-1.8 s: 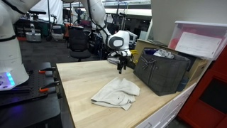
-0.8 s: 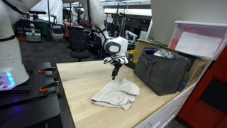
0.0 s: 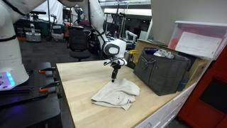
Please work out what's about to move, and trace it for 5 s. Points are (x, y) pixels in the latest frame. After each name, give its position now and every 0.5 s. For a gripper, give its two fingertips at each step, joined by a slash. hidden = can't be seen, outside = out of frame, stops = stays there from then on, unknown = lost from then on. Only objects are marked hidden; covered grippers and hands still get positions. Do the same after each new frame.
printed cloth towel: (117, 94) (117, 93) (115, 90) (110, 82) (108, 81) (106, 79) (106, 78) (106, 78) (106, 78) (107, 80) (108, 83)
gripper: (113, 82)/(115, 78) (114, 80)/(114, 79) (112, 76)/(112, 76) (101, 68)/(101, 68) (98, 65)/(98, 64) (106, 72)/(105, 68) (112, 78)/(111, 73) (114, 84)/(112, 78) (115, 88)/(113, 82) (115, 86)/(115, 84) (115, 91)/(115, 90)

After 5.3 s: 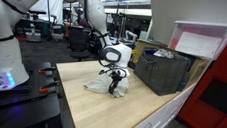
printed cloth towel: (108, 85) (106, 88) stops
gripper: (111, 95)/(112, 94) (102, 97)/(103, 97) (92, 96)/(98, 95) (90, 89)/(100, 88) (93, 90)/(102, 86) (90, 93)/(98, 89) (92, 95)/(95, 93) (98, 90)/(98, 89) (97, 91)/(99, 89) (95, 94)/(98, 92) (99, 93)/(100, 93)

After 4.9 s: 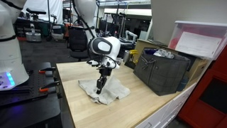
printed cloth towel: (106, 90) (106, 90) (106, 90) (105, 90) (104, 89) (103, 89) (100, 86) (97, 81) (96, 78) stops
gripper: (98, 94)/(99, 93) (98, 94)/(99, 93) (94, 98)/(95, 97) (97, 95)/(97, 95) (101, 84)/(101, 84) (101, 80)/(101, 80) (99, 69)/(99, 69) (93, 59)/(93, 59) (90, 56)/(90, 55) (90, 54)/(87, 53) (100, 60)/(94, 56)

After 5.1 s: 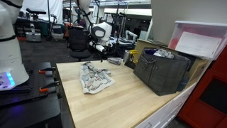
gripper: (101, 62)/(95, 58) (107, 69)/(102, 65) (108, 71)/(106, 69) (109, 70)/(108, 70) (106, 63)/(106, 63) (101, 52)/(101, 52) (101, 50)/(100, 48) (107, 63)/(103, 59) (109, 74)/(106, 70) (108, 79)/(106, 74) (109, 81)/(108, 77)

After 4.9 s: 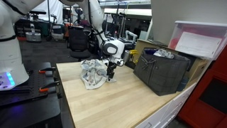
printed cloth towel: (95, 74) (96, 74) (100, 75) (106, 78) (108, 80) stops
gripper: (109, 81)/(107, 77) (109, 80)/(109, 79) (119, 81)/(118, 81) (130, 79)/(129, 79) (131, 80)/(128, 79) (117, 85)/(116, 83) (103, 89)/(107, 86) (98, 93)/(105, 88) (100, 93)/(104, 90) (102, 91)/(103, 91) (101, 89)/(102, 88)

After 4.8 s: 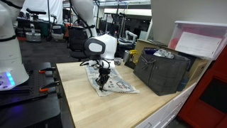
printed cloth towel: (108, 80) (108, 80) (108, 80) (108, 80) (108, 80) (108, 80) (108, 80) (108, 80) (107, 84) (106, 87) (105, 88)
gripper: (101, 90)/(101, 90) (99, 90)/(103, 87) (97, 93)/(99, 92) (99, 91)/(100, 90) (99, 88)/(104, 85) (98, 91)/(102, 88) (101, 90)/(101, 90) (101, 91)/(101, 91) (98, 97)/(98, 97) (93, 98)/(94, 97) (98, 83)/(102, 82)

